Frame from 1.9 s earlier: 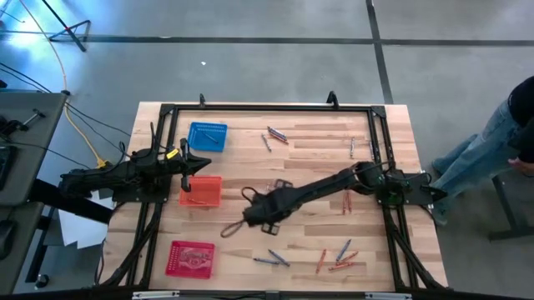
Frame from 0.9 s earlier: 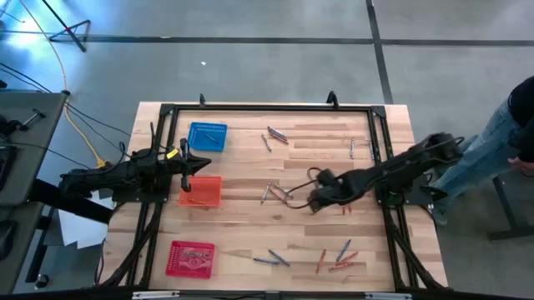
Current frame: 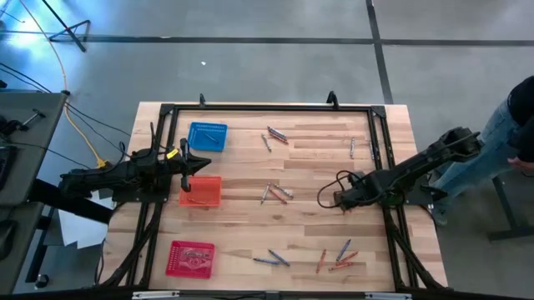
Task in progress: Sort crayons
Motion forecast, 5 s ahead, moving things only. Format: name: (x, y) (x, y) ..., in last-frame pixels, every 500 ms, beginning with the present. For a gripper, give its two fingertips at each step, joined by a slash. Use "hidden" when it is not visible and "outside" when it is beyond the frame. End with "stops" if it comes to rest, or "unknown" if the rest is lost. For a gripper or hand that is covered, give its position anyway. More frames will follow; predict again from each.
orange crayon: (349, 201) hidden hidden hidden (284, 168) (254, 168) (229, 175) (209, 185) (208, 186) (207, 187) (205, 191)
robot's right gripper: (350, 201)/(355, 200) (350, 202)/(355, 202) (353, 201)/(353, 201) (336, 186)/(336, 186) (283, 171)/(283, 171) (253, 171)/(253, 171) (228, 177)/(228, 177) (209, 187)/(209, 187) stops

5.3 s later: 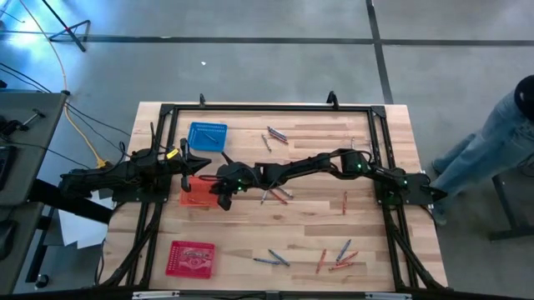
robot's right gripper: (209, 192)/(211, 188) (210, 189)/(212, 184) (222, 186)/(224, 181) (242, 178)/(244, 173) (285, 176)/(290, 174) (325, 186)/(332, 185) (343, 202)/(350, 202) (343, 202)/(350, 202) (343, 197)/(344, 197) (326, 180)/(327, 180) (276, 165)/(276, 165)

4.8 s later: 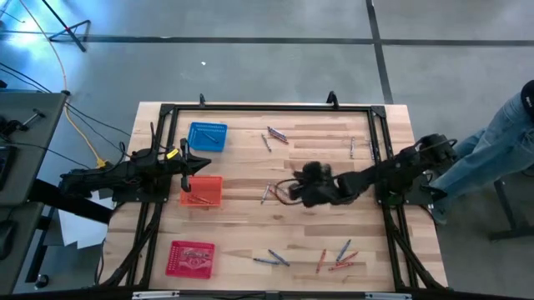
orange crayon: hidden (255, 162) (219, 178) (203, 189) stops
robot's right gripper: (294, 172)/(295, 172) (255, 161)/(255, 161) (210, 179)/(210, 179) (205, 189)/(205, 189) (208, 186)/(208, 186) (209, 187)/(209, 187) (208, 190)/(210, 184) (213, 183)/(215, 177) (224, 179)/(227, 174) (266, 166)/(270, 163) (293, 166)/(299, 164)

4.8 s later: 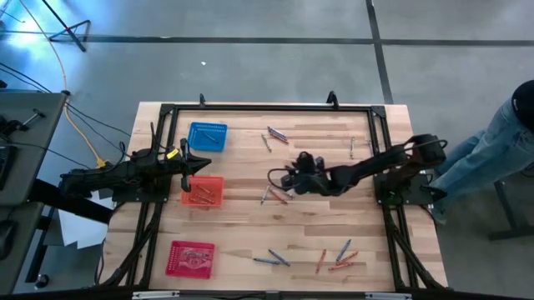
gray crayon: (352, 148) (352, 148) (352, 148) (352, 148) (352, 148) hidden hidden hidden (293, 144) (280, 152) (263, 161)
robot's right gripper: (286, 166)/(291, 163) (303, 167)/(308, 165) (335, 158)/(342, 157) (348, 149)/(355, 149) (350, 148)/(356, 149) (350, 152)/(354, 152) (350, 149)/(351, 149) (341, 139)/(341, 139) (304, 138)/(304, 138) (278, 154)/(278, 154) (263, 161)/(263, 161)

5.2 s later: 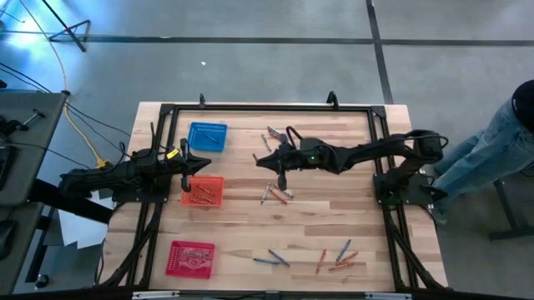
gray crayon: (257, 163) (248, 182) (232, 204) (204, 232) (199, 253) (199, 257) (197, 255) (196, 254) (197, 250) stops
robot's right gripper: (256, 163)/(256, 163) (254, 181)/(254, 181) (227, 207)/(227, 207) (205, 233)/(205, 233) (201, 252)/(201, 252) (205, 255)/(205, 255) (207, 253)/(207, 253) (207, 255)/(206, 250) (206, 247)/(206, 241) (234, 226)/(234, 220) (269, 195)/(271, 190)

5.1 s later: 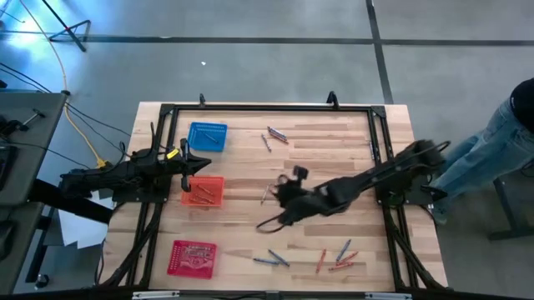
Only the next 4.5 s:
robot's right gripper: (273, 193)/(275, 187) (307, 163)/(311, 160) (340, 156)/(345, 156) (351, 153)/(356, 153) (365, 151)/(369, 151) (369, 155)/(374, 155) (364, 147)/(369, 147) (368, 148)/(373, 148) (369, 151)/(374, 151) (365, 153)/(370, 153)

